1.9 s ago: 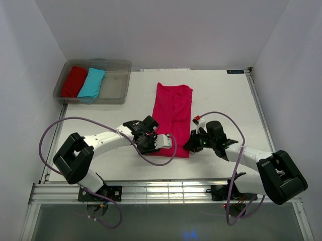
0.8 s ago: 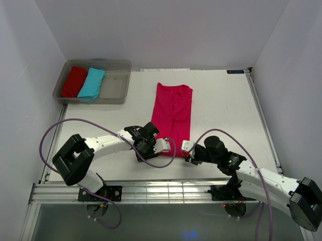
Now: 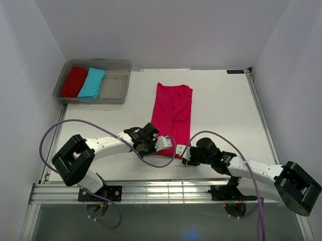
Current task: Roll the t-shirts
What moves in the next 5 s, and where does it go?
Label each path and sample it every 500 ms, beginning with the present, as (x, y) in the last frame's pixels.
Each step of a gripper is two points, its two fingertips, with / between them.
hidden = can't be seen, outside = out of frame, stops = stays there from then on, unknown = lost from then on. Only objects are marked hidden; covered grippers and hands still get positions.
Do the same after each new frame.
robot's left gripper: (147, 153)/(147, 153) (145, 155)/(145, 155) (145, 155)/(145, 155) (146, 148)/(146, 148) (147, 145)/(147, 145) (148, 143)/(148, 143) (147, 138)/(148, 141) (150, 143)/(150, 150) (148, 144)/(148, 152) (148, 149)/(147, 157) (148, 150)/(148, 152)
robot's right gripper: (184, 159)/(185, 152) (184, 157)/(184, 157) (187, 160)/(187, 160) (187, 149)/(187, 149) (188, 142)/(191, 137) (177, 147)/(177, 147) (173, 149)/(173, 149) (173, 146)/(173, 146) stops

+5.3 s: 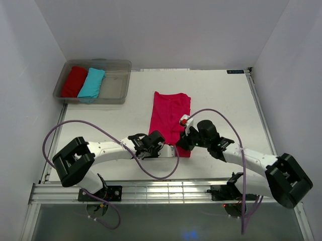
pink t-shirt: (170, 126) (170, 126) (170, 127) (169, 131) (167, 134) (166, 133) stops
robot's left gripper: (148, 150)/(148, 150) (150, 147)/(150, 147) (149, 148)/(149, 148) (147, 153)/(147, 153) (144, 154)/(144, 154) (144, 143)/(144, 143) (144, 142)/(144, 142) (145, 140)/(145, 141) (146, 121)/(148, 126) (145, 145)/(145, 153) (144, 151)/(144, 159)
robot's right gripper: (176, 144)/(177, 142) (185, 159)/(185, 151) (187, 157)/(187, 149) (185, 158)/(185, 158) (186, 158)/(186, 158) (185, 145)/(186, 143) (183, 134)/(184, 132) (172, 149)/(172, 149) (171, 145)/(172, 144) stops

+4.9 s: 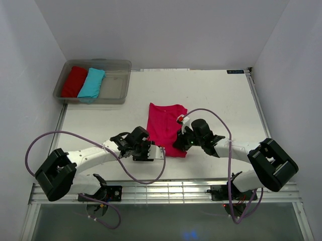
pink t-shirt: (166, 132) (166, 132) (166, 132) (166, 132) (161, 137) (158, 144) (158, 143) stops
robot's left gripper: (145, 149)/(145, 157) (145, 153)/(145, 153) (145, 152)/(145, 152) (145, 151)/(145, 151) (143, 157)/(143, 157) (137, 163)/(137, 163) (138, 148)/(138, 148) (139, 145)/(139, 145) (139, 143)/(139, 143) (139, 125)/(142, 130) (139, 147)/(139, 161)
robot's right gripper: (173, 145)/(173, 145) (174, 145)/(174, 145) (179, 154)/(180, 147) (184, 156)/(185, 149) (180, 156)/(180, 156) (181, 160)/(181, 160) (180, 148)/(180, 147) (177, 136)/(178, 135) (170, 147)/(170, 147) (170, 146)/(170, 146) (168, 144)/(168, 144)

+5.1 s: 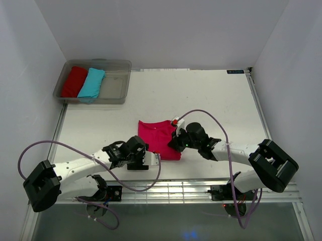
pink t-shirt: (158, 141) (158, 141) (158, 141) (158, 141) (158, 141) (158, 153) (156, 153) (154, 148) (154, 147) stops
robot's left gripper: (138, 150)/(138, 163) (139, 154)/(139, 157) (140, 154)/(140, 154) (140, 155)/(140, 155) (141, 154)/(141, 154) (140, 161)/(140, 161) (136, 161)/(136, 161) (134, 152)/(134, 152) (136, 148)/(136, 148) (137, 144)/(137, 144) (135, 125)/(139, 131)
robot's right gripper: (168, 144)/(168, 144) (168, 145)/(168, 144) (180, 155)/(181, 148) (180, 160)/(180, 152) (177, 155)/(177, 155) (175, 163)/(175, 163) (176, 159)/(176, 159) (173, 147)/(174, 144) (164, 141)/(166, 138) (157, 144)/(158, 142) (158, 140)/(159, 140)

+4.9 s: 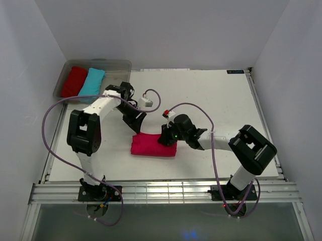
robot's left gripper: (135, 128)/(139, 133) (138, 143)/(138, 158) (141, 140)/(141, 155) (141, 139)/(141, 148) (147, 137)/(147, 145) (145, 139)/(146, 148) (145, 138)/(146, 148) (144, 134)/(145, 148) (154, 136)/(152, 152) (156, 133)/(156, 149) (157, 135)/(158, 150)
robot's right gripper: (158, 141)/(159, 140) (160, 139)/(162, 138) (161, 139)/(162, 138) (166, 134)/(167, 133) (177, 135)/(180, 131) (170, 154)/(173, 140) (171, 156)/(172, 141) (172, 156)/(174, 142) (171, 152)/(176, 141) (172, 151)/(177, 140) (178, 147)/(183, 134)

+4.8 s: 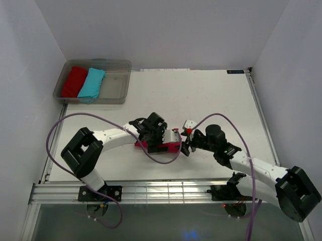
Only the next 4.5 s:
pink t-shirt: (158, 142) (158, 144) (159, 139) (158, 132) (156, 126) (154, 120) (155, 99) (136, 76) (103, 67) (102, 77)
robot's left gripper: (157, 135)/(158, 150) (159, 135)/(159, 150) (159, 135)/(161, 142) (159, 133)/(162, 137) (155, 131)/(159, 134) (153, 121)/(157, 122) (154, 99)/(158, 101) (133, 76)/(137, 77) (98, 68)/(104, 68) (99, 78)/(104, 78)
robot's right gripper: (174, 146)/(180, 134) (182, 140)/(189, 125) (185, 140)/(192, 125) (186, 138)/(195, 124) (187, 136)/(197, 123) (187, 136)/(197, 122) (187, 135)/(197, 122) (185, 136)/(195, 124) (183, 136)/(192, 124) (182, 137)/(192, 125)

